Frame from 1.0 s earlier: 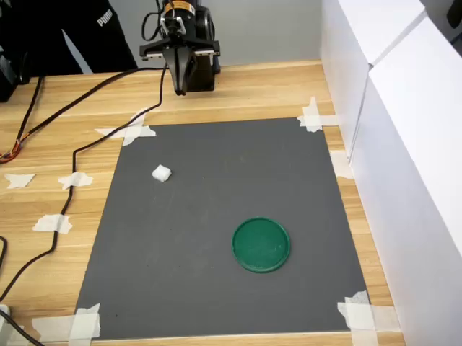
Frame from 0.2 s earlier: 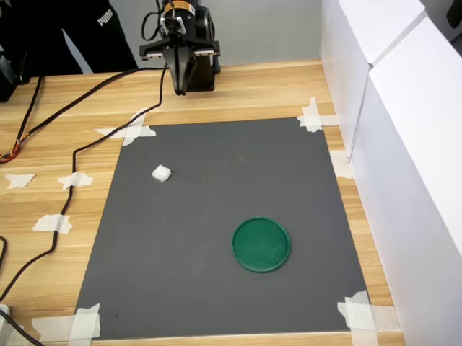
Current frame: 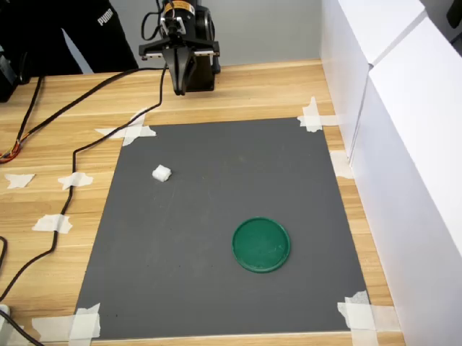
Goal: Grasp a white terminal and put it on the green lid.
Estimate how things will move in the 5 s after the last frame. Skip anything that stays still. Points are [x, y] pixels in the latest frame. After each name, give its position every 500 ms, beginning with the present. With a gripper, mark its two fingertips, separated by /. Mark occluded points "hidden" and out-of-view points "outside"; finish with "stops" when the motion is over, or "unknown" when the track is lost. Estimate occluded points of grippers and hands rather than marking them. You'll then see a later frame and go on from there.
gripper: [179, 93]/[179, 93] [178, 102]/[178, 102] [160, 92]/[160, 92] [157, 99]/[157, 99] [165, 115]/[162, 116] [175, 114]/[143, 132] [166, 102]/[127, 123] [164, 127]/[127, 148] [164, 140]/[131, 161] [177, 148]/[145, 168] [176, 154]/[144, 175]

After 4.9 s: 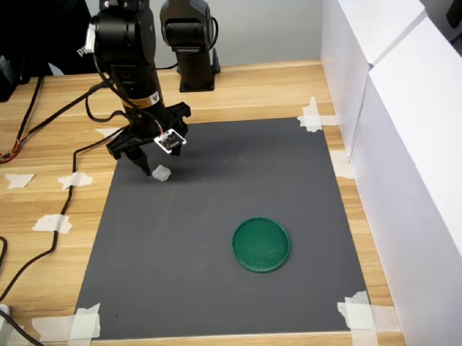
white terminal block: [162, 173] [162, 173] [162, 173] [162, 174] [193, 174] [224, 174] [244, 203] [252, 227] [247, 237] stops
gripper: [177, 153]/[145, 174] [174, 159]/[142, 180] [171, 164]/[145, 181] [167, 167]/[153, 177] [173, 151]/[157, 162] [229, 170]/[214, 183] [255, 203]/[240, 217] [256, 211]/[240, 227] [262, 199]/[229, 233] [253, 174]/[224, 192] [147, 120]/[147, 120]

